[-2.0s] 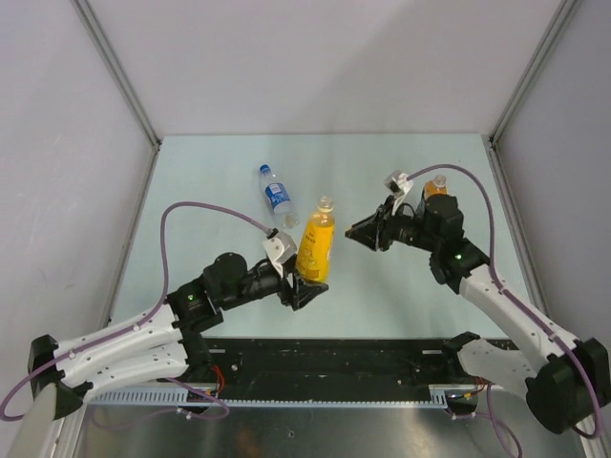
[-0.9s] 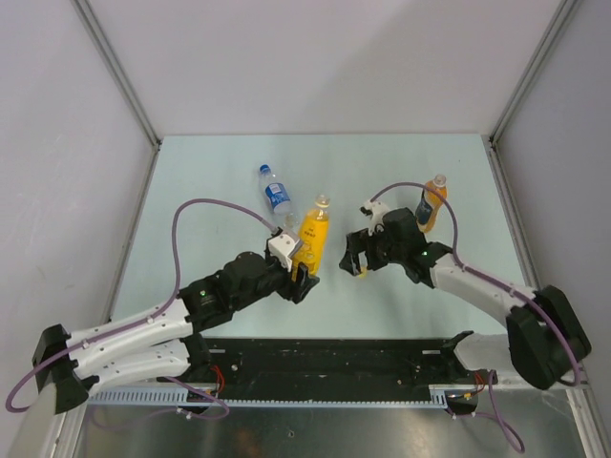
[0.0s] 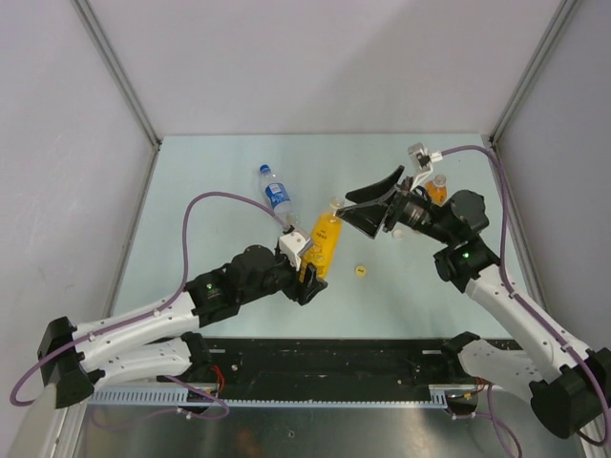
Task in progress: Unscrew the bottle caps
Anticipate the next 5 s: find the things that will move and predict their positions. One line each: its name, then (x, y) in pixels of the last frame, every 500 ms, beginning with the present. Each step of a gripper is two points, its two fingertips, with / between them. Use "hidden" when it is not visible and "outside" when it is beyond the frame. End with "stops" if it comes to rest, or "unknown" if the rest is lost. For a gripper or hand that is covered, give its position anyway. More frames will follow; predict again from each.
yellow drink bottle: (323, 242) (324, 243) (324, 247) (333, 246) (355, 237) (363, 227) (366, 234) stops
robot's left gripper: (309, 265)/(326, 282) (312, 266)/(329, 284) (312, 266)/(329, 285) (302, 255)/(327, 279) (298, 251)/(323, 275) (300, 254)/(325, 278) (297, 258)/(322, 282) (295, 257)/(320, 281) (292, 255)/(319, 276) (281, 255)/(310, 267) (277, 246)/(306, 247)
robot's right gripper: (337, 210)/(346, 194) (331, 203)/(335, 198) (331, 203)/(334, 199) (336, 207)/(341, 202) (356, 203)/(365, 198) (361, 204)/(370, 198) (363, 215)/(372, 209) (361, 219)/(390, 201) (367, 207)/(398, 187) (369, 207)/(399, 189) (373, 207)/(403, 190)

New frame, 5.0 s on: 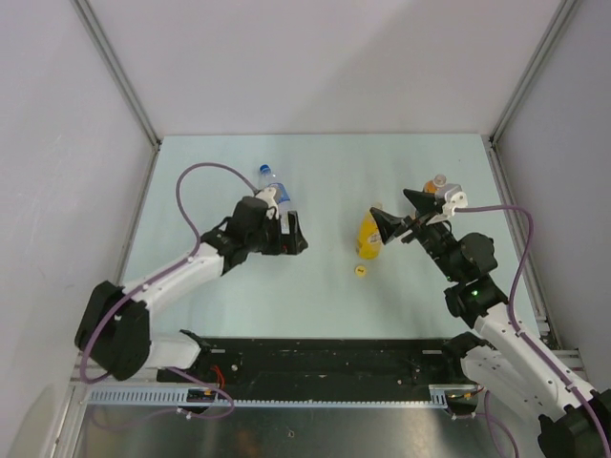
clear bottle with blue label: (278, 198) (278, 198) (279, 198) (282, 212) (305, 233) (312, 251) (305, 252) (300, 246) (296, 243) (297, 246) (301, 247)
blue bottle cap: (264, 169) (264, 169) hidden (285, 180) (318, 191) (328, 206) (321, 214) (315, 209) (312, 205) (313, 207) (317, 208)
robot's left gripper: (277, 244)/(306, 244) (273, 223)/(301, 217) (278, 214)/(297, 211) (276, 232)/(293, 231) (293, 251)/(310, 258) (299, 277)/(316, 290) (283, 277)/(302, 289) (276, 271)/(296, 282) stops
robot's right gripper: (373, 207)/(404, 190) (379, 203)/(412, 186) (378, 201)/(410, 185) (365, 196)/(393, 183) (350, 192)/(371, 186) (332, 201)/(350, 202) (332, 204)/(348, 206) (325, 200)/(341, 202) (314, 205)/(328, 209) (310, 204)/(317, 206) (310, 205)/(316, 206)

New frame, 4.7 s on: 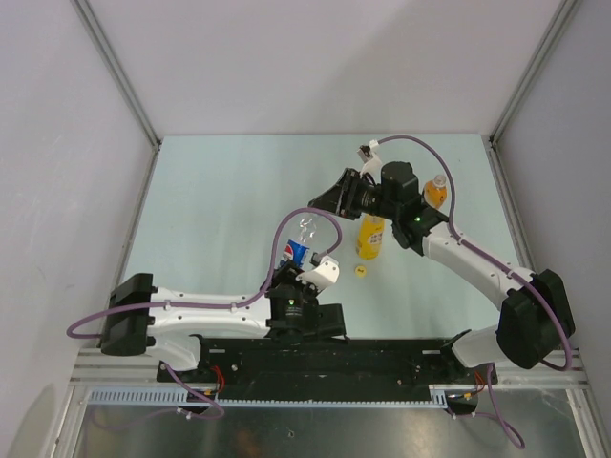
clear bottle with blue label: (298, 247) (305, 248) (308, 247) (313, 257) (321, 275) (329, 281) (329, 266) (326, 246) (321, 231) (318, 223) (317, 220)
blue bottle cap: (313, 207) (320, 209) (325, 210) (330, 213) (339, 223) (350, 227) (347, 214) (341, 197) (338, 187) (334, 183) (332, 181)
robot's left gripper: (273, 271)/(293, 282) (281, 272)/(299, 283) (287, 272)/(306, 284) (300, 277)/(317, 291) (317, 295)/(324, 314) (328, 302)/(330, 321) (325, 290)/(333, 306) (314, 268)/(329, 282) (305, 254)/(323, 266) (292, 246)/(311, 256) (295, 245)/(313, 256)
robot's right gripper: (310, 204)/(315, 206) (313, 206)/(319, 207) (321, 204)/(326, 204) (326, 206)/(329, 203) (335, 223)/(333, 215) (344, 230)/(341, 219) (359, 234)/(358, 195) (349, 184)/(362, 172) (331, 177)/(349, 172) (330, 179)/(348, 178) (327, 179)/(336, 179)

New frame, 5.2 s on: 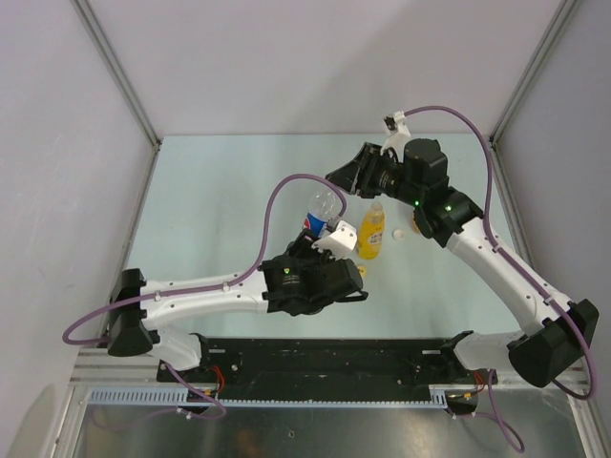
clear bottle with blue label: (317, 219) (321, 224) (325, 239) (336, 259) (339, 273) (339, 273) (335, 268) (326, 251) (321, 236) (311, 229) (314, 233)
blue bottle cap: (331, 180) (338, 185) (339, 193) (348, 202) (355, 215) (357, 218) (354, 216) (343, 205) (342, 201) (332, 193) (337, 197)
robot's left gripper: (293, 244)/(312, 255) (297, 247)/(316, 257) (312, 258)/(328, 271) (337, 279)/(341, 296) (342, 297)/(340, 316) (343, 293)/(340, 313) (332, 286)/(336, 303) (316, 270)/(329, 285) (296, 256)/(313, 268) (286, 251)/(304, 261) (290, 253)/(307, 263)
robot's right gripper: (327, 177)/(335, 178) (336, 181)/(342, 181) (335, 188)/(338, 185) (342, 204)/(340, 197) (352, 221)/(347, 211) (360, 237)/(343, 201) (374, 207)/(372, 172) (364, 182)/(377, 172) (349, 187)/(369, 182) (338, 195)/(360, 192) (332, 193)/(344, 192)

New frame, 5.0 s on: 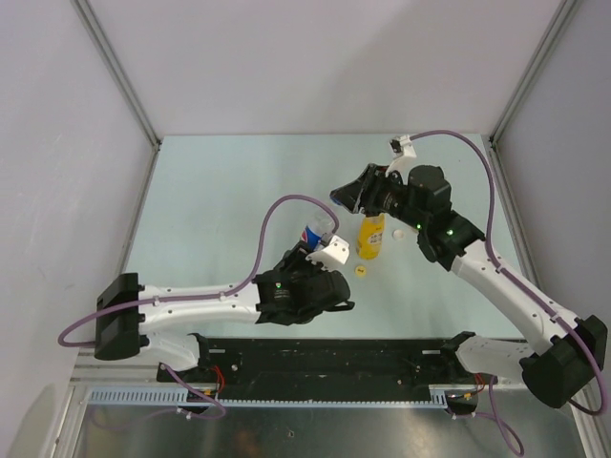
clear bottle with blue label: (314, 233) (317, 235) (326, 242) (332, 273) (331, 305) (332, 290) (329, 265) (323, 246) (321, 239) stops
blue bottle cap: (337, 198) (338, 198) (341, 201) (347, 219) (354, 252) (349, 236) (343, 214) (338, 202) (340, 201) stops
robot's left gripper: (290, 253)/(307, 263) (292, 254)/(309, 265) (311, 263)/(327, 276) (331, 292)/(337, 310) (333, 328)/(326, 348) (336, 307)/(333, 327) (327, 285)/(334, 301) (308, 266)/(323, 279) (301, 259)/(317, 271) stops
robot's right gripper: (332, 193)/(344, 192) (334, 192)/(340, 192) (337, 194)/(343, 192) (341, 218)/(341, 210) (349, 255)/(345, 244) (355, 254)/(345, 221) (359, 222)/(360, 188) (349, 189)/(363, 178) (329, 188)/(353, 185) (334, 193)/(351, 191) (336, 194)/(346, 193)

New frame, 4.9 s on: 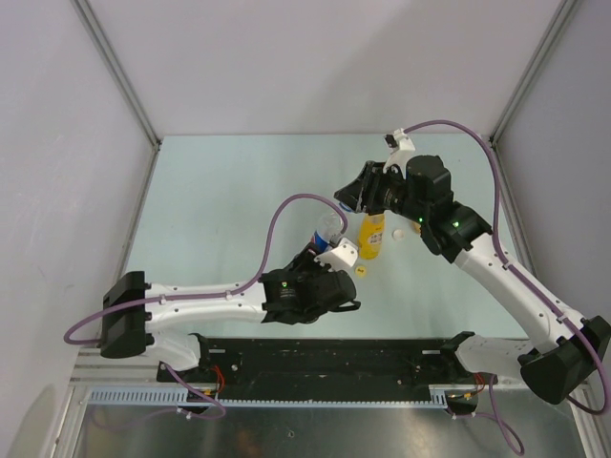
clear bottle with blue label: (324, 238) (320, 238) (319, 246) (326, 270) (332, 290) (332, 294) (330, 289) (329, 284) (330, 282) (317, 259) (269, 243)
blue bottle cap: (345, 203) (341, 203) (337, 208) (339, 223) (347, 237) (348, 239) (345, 234) (343, 228) (349, 208) (351, 213) (334, 242)
robot's left gripper: (299, 257)/(315, 268) (297, 257)/(314, 268) (302, 265)/(318, 277) (323, 284)/(331, 301) (338, 319)/(332, 339) (337, 315)/(331, 334) (332, 311)/(327, 330) (331, 306)/(327, 325) (334, 304)/(330, 322) (324, 280)/(328, 296) (283, 255)/(294, 270)
robot's right gripper: (336, 194)/(346, 193) (335, 194)/(343, 193) (329, 199)/(335, 196) (327, 215)/(329, 206) (338, 245)/(335, 231) (339, 243)/(336, 228) (337, 245)/(334, 225) (337, 234)/(335, 221) (341, 212)/(342, 200) (345, 215)/(347, 204) (329, 245)/(333, 237)

